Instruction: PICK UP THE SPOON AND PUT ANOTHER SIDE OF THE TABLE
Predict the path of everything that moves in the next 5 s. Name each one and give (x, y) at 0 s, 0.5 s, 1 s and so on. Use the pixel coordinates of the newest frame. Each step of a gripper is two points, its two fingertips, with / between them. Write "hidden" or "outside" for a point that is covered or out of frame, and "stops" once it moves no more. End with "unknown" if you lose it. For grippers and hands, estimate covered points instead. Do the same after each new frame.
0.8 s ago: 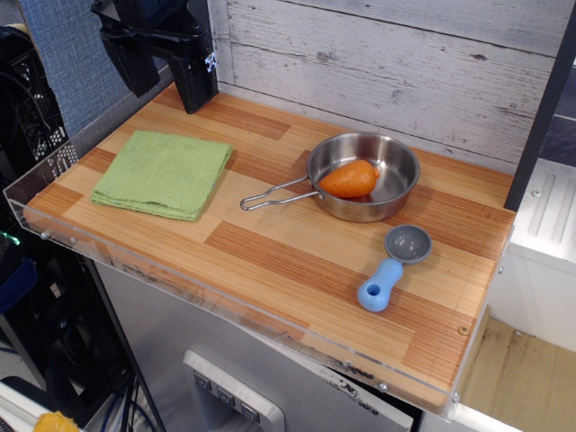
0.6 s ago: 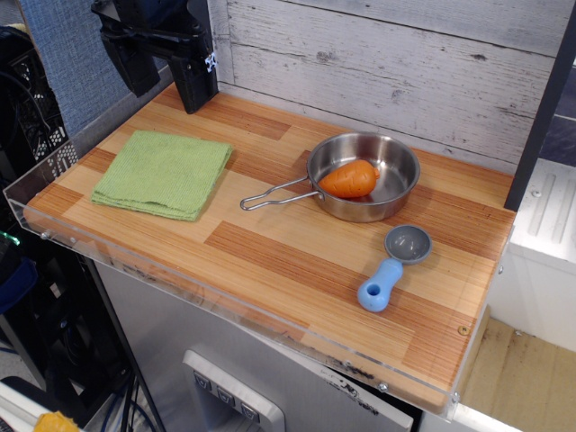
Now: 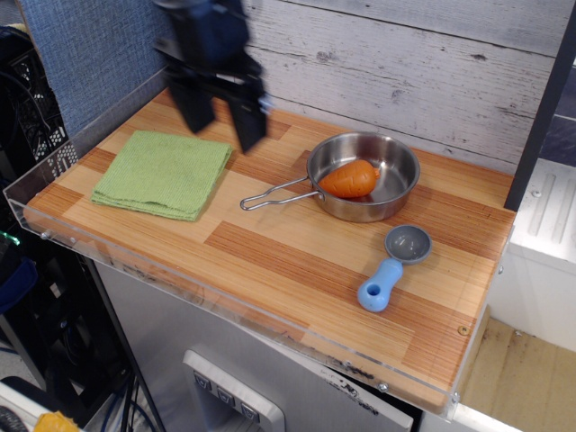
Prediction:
blue-handled gray spoon: (394, 267) (394, 267) (394, 267) (394, 267) (394, 269) (394, 272) (394, 274) (328, 205) (299, 159) (300, 136) (292, 138)
black robot gripper: (200, 129)/(249, 149) (276, 181)/(321, 218) (325, 224)/(369, 271) (359, 264)/(414, 313) (366, 277)/(417, 317) (367, 285)/(409, 315) (369, 292)/(401, 312) (305, 218)/(337, 235) (279, 173)/(308, 185) (280, 150)/(308, 160) (271, 153)/(298, 163)

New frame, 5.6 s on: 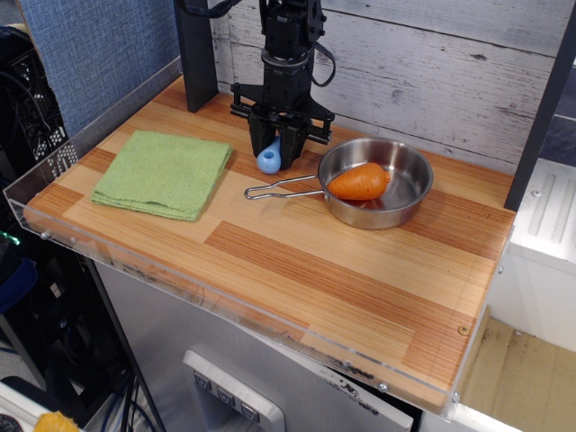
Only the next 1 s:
black robot gripper: (261, 156)/(287, 167) (255, 117)/(304, 132) (241, 85)/(299, 102)

